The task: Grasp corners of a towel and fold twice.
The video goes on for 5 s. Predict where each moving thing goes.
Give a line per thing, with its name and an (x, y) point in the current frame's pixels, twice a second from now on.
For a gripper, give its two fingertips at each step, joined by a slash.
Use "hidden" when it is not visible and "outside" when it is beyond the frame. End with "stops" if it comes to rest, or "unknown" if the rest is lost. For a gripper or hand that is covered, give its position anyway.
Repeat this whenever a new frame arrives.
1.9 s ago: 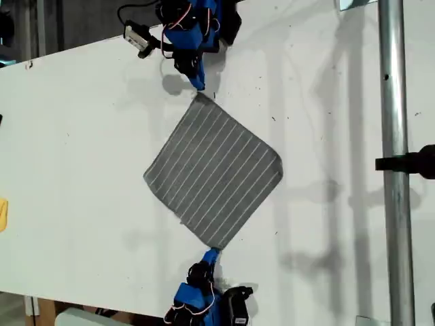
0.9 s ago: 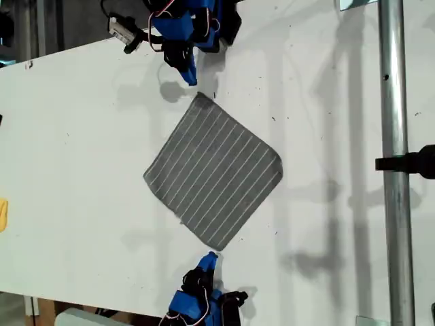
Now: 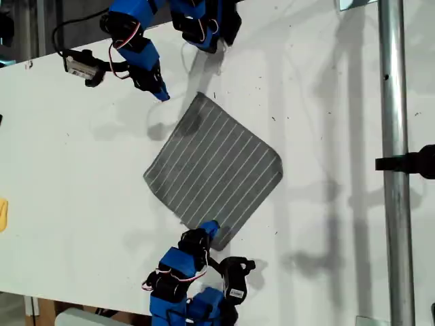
gray striped towel: (213, 172) (213, 172) (213, 172) (213, 172) (213, 172) (214, 172) (234, 178) (232, 198) stops
robot's left gripper: (215, 218)/(215, 219) (218, 207)/(218, 208) (227, 200)/(227, 200) (237, 196)/(237, 196) (238, 192)/(238, 193) (246, 197)/(246, 197) (244, 225)/(244, 225) (231, 238)/(231, 238) (223, 227)/(223, 227) (210, 241)/(210, 242) (216, 259)/(216, 259)
robot's right gripper: (163, 93)/(163, 94) (146, 117)/(146, 117) (156, 127)/(156, 127) (169, 142)/(169, 142) (179, 140)/(179, 140) (186, 139)/(186, 139) (214, 126)/(214, 126) (229, 125)/(229, 125) (205, 123)/(205, 123) (189, 120)/(189, 120) (197, 117)/(198, 118)

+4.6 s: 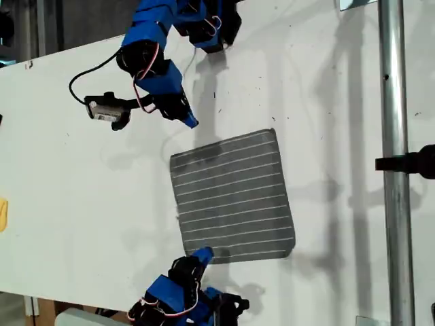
robot's left gripper: (209, 245)/(209, 246) (218, 261)/(218, 261) (224, 268)/(224, 268) (225, 268)/(224, 269) (225, 268)/(225, 269) (227, 266)/(227, 267) (247, 254)/(247, 254) (257, 257)/(245, 267) (271, 252)/(259, 270) (283, 248)/(274, 263) (284, 242)/(284, 242)
robot's right gripper: (190, 118)/(191, 118) (199, 117)/(199, 118) (222, 121)/(234, 136) (244, 125)/(259, 139) (251, 130)/(264, 142) (255, 136)/(256, 137) stops

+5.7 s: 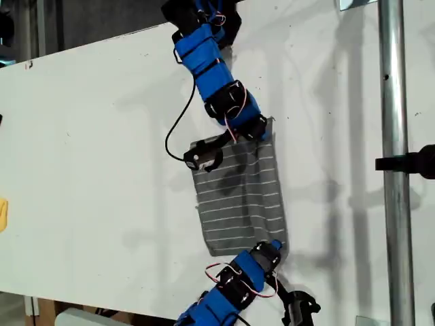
gray striped towel: (240, 193) (219, 195) (201, 199) (203, 197) (204, 196) (203, 196) (203, 196) (203, 196) (204, 198) (209, 179) (217, 144)
robot's left gripper: (281, 243)/(280, 243) (218, 232)/(217, 232) (196, 241)/(196, 241) (218, 236)/(218, 237) (222, 237)/(222, 239) (212, 254)/(213, 264) (228, 257)/(228, 257) (243, 262)/(243, 262) (245, 263)/(245, 263) stops
robot's right gripper: (255, 130)/(256, 130) (193, 152)/(193, 152) (165, 150)/(165, 150) (185, 149)/(185, 149) (192, 147)/(193, 148) (169, 121)/(175, 137) (186, 75)/(183, 96) (190, 97)/(185, 120) (191, 131)/(187, 153) (199, 145)/(199, 146) (196, 66)/(196, 66)

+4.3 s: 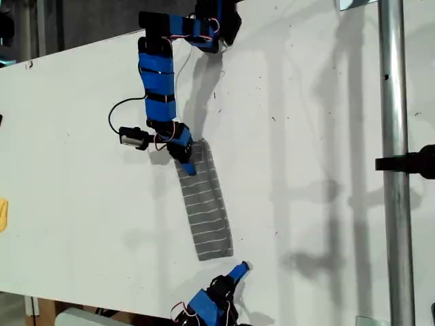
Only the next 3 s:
gray striped towel: (205, 200) (214, 156) (221, 130) stops
robot's left gripper: (246, 265)/(246, 265) (246, 265)/(246, 265) (246, 265)/(246, 265) (246, 265)/(246, 265) (244, 261)/(244, 261) (238, 258)/(238, 259) (239, 259)/(238, 259)
robot's right gripper: (195, 149)/(193, 166) (201, 102)/(201, 103) (201, 92)/(201, 93) (212, 131)/(216, 147) (167, 104)/(166, 108) (188, 82)/(188, 82) (201, 84)/(199, 88)

